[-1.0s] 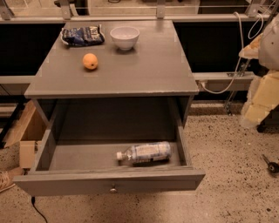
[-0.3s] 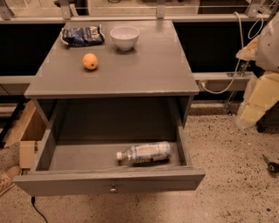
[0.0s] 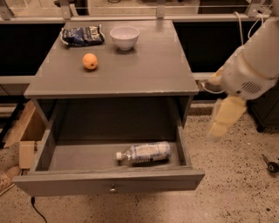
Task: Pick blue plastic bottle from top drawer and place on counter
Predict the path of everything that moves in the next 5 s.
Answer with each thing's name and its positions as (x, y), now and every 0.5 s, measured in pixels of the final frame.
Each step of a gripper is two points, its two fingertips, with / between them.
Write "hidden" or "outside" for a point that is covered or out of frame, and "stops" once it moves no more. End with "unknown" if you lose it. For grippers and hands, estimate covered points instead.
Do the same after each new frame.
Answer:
clear plastic bottle with blue label: (145, 153) (145, 153) (145, 153) (145, 153) (145, 153) (145, 153) (145, 153) (145, 153) (145, 153) (147, 148) (153, 140)
robot gripper with yellow fingers: (212, 139)/(208, 80) (198, 146)/(194, 91) (182, 154)/(177, 101) (166, 159)/(160, 110) (157, 157)/(152, 111) (152, 156)/(149, 113) (149, 159)/(147, 116) (146, 163)/(145, 123) (144, 165)/(143, 131) (146, 159)/(146, 135) (152, 150)/(151, 129)

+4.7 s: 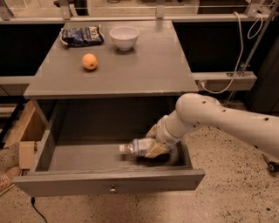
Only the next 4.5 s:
clear plastic bottle with blue label: (148, 147) (156, 136) (163, 126) (168, 111) (169, 87) (165, 76) (161, 66) (158, 59) (155, 61) (154, 62)
robot gripper with yellow fingers: (147, 156)/(146, 136) (155, 146)/(154, 126) (164, 136)/(161, 115) (169, 122)/(166, 100) (168, 99)/(167, 75) (164, 87)/(165, 66) (159, 74)/(162, 56) (155, 66)/(159, 50) (151, 66)/(156, 52) (150, 67)/(155, 53)

